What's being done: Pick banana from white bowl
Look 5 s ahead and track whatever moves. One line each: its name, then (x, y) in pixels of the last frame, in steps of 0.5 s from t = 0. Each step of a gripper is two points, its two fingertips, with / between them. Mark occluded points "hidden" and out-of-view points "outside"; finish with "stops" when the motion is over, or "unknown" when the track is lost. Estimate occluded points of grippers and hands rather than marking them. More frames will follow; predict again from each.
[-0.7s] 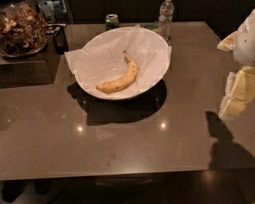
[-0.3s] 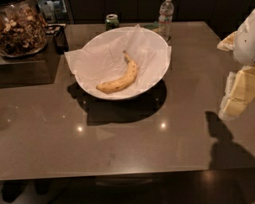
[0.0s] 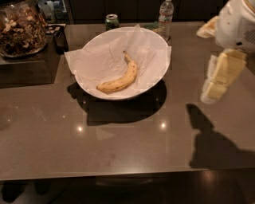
robot gripper: (206, 100)/(198, 33) (204, 96)/(199, 29) (190, 84)/(185, 20) (176, 71)/(171, 17) (169, 61)/(167, 30) (153, 68)/(148, 32) (139, 74)/(132, 37) (128, 78)/(121, 43) (123, 86)/(114, 51) (118, 94)/(107, 61) (117, 97)/(104, 66)

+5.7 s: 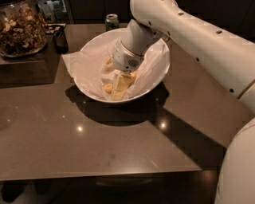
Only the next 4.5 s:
yellow banana: (120, 79) (120, 79) (120, 79) (120, 79) (120, 79) (120, 79) (120, 79) (120, 80) (124, 74) (128, 69)
robot gripper: (116, 99)/(104, 71) (122, 94)/(108, 65) (124, 87)/(112, 56) (124, 89)/(112, 59) (124, 94)/(113, 64) (122, 96)/(111, 70) (119, 96)/(111, 77) (117, 94)/(111, 80) (121, 88)/(116, 76) (125, 82)/(120, 71)

